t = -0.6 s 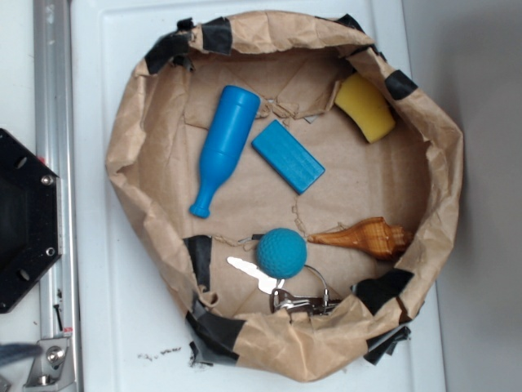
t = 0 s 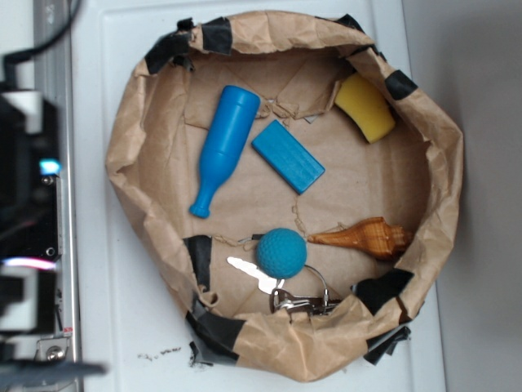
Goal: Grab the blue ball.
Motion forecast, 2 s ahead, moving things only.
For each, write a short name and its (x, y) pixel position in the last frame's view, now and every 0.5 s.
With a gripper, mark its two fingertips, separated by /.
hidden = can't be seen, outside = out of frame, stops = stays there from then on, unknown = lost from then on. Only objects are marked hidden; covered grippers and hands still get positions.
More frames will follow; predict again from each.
black robot gripper: outside (216, 127)/(196, 192) (254, 183)/(231, 241) (279, 219)/(261, 269) (268, 184)/(257, 235)

